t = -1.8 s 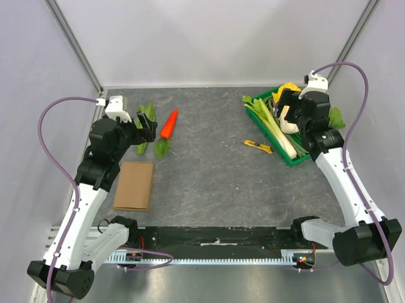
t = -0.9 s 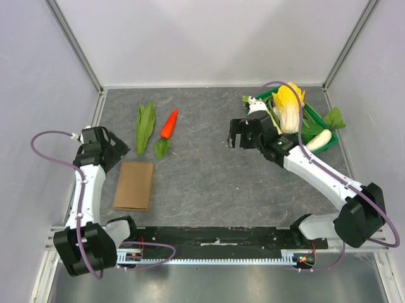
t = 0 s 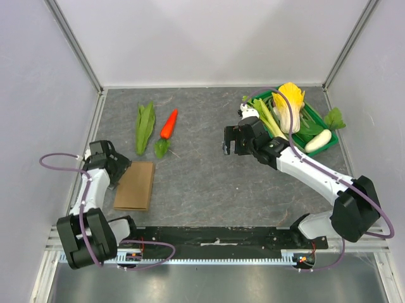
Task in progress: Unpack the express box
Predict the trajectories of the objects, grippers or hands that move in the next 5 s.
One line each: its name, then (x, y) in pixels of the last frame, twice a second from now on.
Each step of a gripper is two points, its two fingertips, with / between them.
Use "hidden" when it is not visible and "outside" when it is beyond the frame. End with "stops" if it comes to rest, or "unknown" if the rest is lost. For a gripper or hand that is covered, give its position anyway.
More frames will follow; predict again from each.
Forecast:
brown cardboard box: (134, 186) (149, 191) (159, 194) (160, 195) (168, 191) (187, 177) (196, 170) (196, 170) (199, 167) (201, 164) (203, 162)
robot's left gripper: (119, 183)/(130, 166) (144, 179)/(153, 166) (139, 176)/(150, 162) (145, 187)/(155, 173) (153, 185)/(162, 172) (174, 175)/(184, 164) (172, 172)/(182, 161) (178, 176)/(183, 170) (182, 170)/(185, 167) (186, 164)/(189, 161) (206, 148)/(208, 147)
robot's right gripper: (224, 147)/(244, 145) (226, 155)/(246, 154) (197, 192)/(213, 183) (189, 194)/(191, 192) (192, 185)/(193, 184) (201, 147)/(203, 147) (210, 150)/(222, 147) (209, 166)/(214, 165) (209, 166)/(212, 165) (212, 164)/(215, 163) (210, 169)/(213, 168)

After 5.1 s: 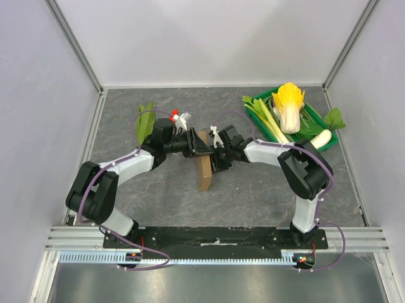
robot's left gripper: (210, 152)/(213, 150) (210, 153)/(215, 150) (201, 147)/(208, 145) (165, 139)/(181, 133) (150, 160)/(164, 150) (155, 165)/(168, 156) (158, 163)/(173, 153) (167, 169)/(177, 161) (168, 166)/(177, 159) stops
robot's right gripper: (207, 172)/(211, 172) (209, 166)/(215, 165) (210, 145)/(222, 144) (190, 151)/(208, 144) (196, 158)/(202, 156) (198, 157)/(203, 158) (210, 152)/(224, 154) (212, 160)/(223, 160) (213, 169)/(225, 167) (232, 139)/(248, 131) (250, 145)/(264, 138)

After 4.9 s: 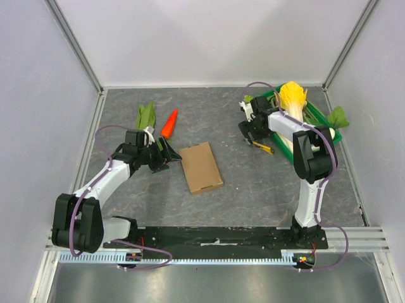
yellow utility knife: (260, 146) (261, 145) (250, 152) (243, 155) (222, 157) (207, 168) (203, 166) (202, 156) (198, 128) (197, 109) (197, 109)
robot's left gripper: (169, 166)/(181, 158) (166, 165)/(178, 157) (165, 163)/(177, 156) (166, 159)/(178, 152) (178, 152)/(188, 147) (190, 160)/(197, 154) (194, 159)/(194, 158) (195, 142)/(195, 142) (190, 111)/(190, 111) (188, 98)/(188, 98) (188, 98)/(188, 98)
robot's right gripper: (249, 145)/(264, 137) (247, 147)/(261, 141) (245, 152)/(253, 150) (245, 153)/(245, 153) (218, 152)/(218, 152) (207, 166)/(207, 166) (201, 168)/(201, 168) (193, 160)/(208, 145) (202, 118)/(221, 116) (197, 104)/(208, 105) (202, 103)/(212, 104)

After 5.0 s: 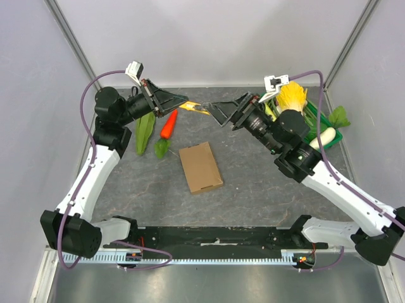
robot's left gripper: (188, 98)/(188, 98) (187, 95)/(187, 95) (192, 96)/(192, 96) (190, 96)/(190, 96) (190, 97)/(190, 97) (188, 99)/(188, 99) (187, 100)/(187, 100) (186, 111)/(186, 109) (187, 114)/(187, 114) stops
robot's right gripper: (204, 102)/(215, 103) (204, 106)/(218, 106) (198, 105)/(203, 103) (195, 107)/(198, 106) (194, 107)/(197, 106) (194, 107)/(196, 106) (193, 108)/(193, 108) (194, 111)/(194, 111) (193, 114)/(196, 113) (197, 112)/(201, 111) (195, 110)/(196, 109)

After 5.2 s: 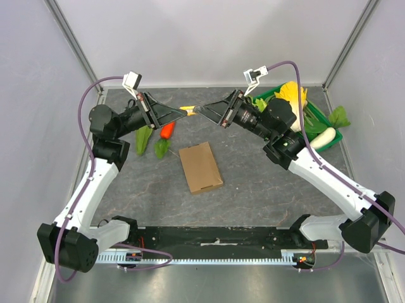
yellow utility knife: (198, 110) (203, 118) (222, 132) (225, 144) (225, 145) (224, 145) stops
robot's left gripper: (187, 112)/(187, 112) (189, 119)/(191, 114) (179, 161)/(190, 150) (178, 171)/(190, 162) (182, 165)/(190, 160) (183, 159)/(189, 157) stops
robot's right gripper: (194, 109)/(196, 109) (199, 115)/(200, 115) (223, 131)/(224, 131) (219, 142)/(220, 142) (218, 144)/(219, 144) (217, 143)/(217, 143) (218, 139)/(218, 139) stops

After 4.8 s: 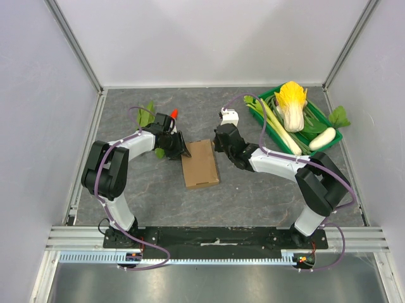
yellow utility knife: (223, 142) (223, 142) (224, 145) (224, 147) (225, 151) (227, 156) (230, 162) (232, 167) (233, 161) (231, 155) (223, 161)
robot's left gripper: (183, 159)/(189, 156) (183, 159)/(189, 156) (183, 159)/(189, 156) (184, 159)/(190, 156) (184, 160)/(190, 156) (186, 160)/(191, 156) (186, 160)/(191, 156) (185, 160)/(190, 156) (186, 160)/(190, 156) (183, 161)/(193, 154) (190, 155)/(197, 150)
robot's right gripper: (216, 139)/(217, 139) (216, 140)/(217, 140) (216, 144)/(217, 144) (218, 147)/(218, 147) (218, 152)/(219, 152) (221, 157)/(222, 157) (224, 162)/(224, 162) (226, 170)/(226, 170) (229, 169)/(229, 169) (229, 152)/(229, 152) (221, 163)/(221, 163)

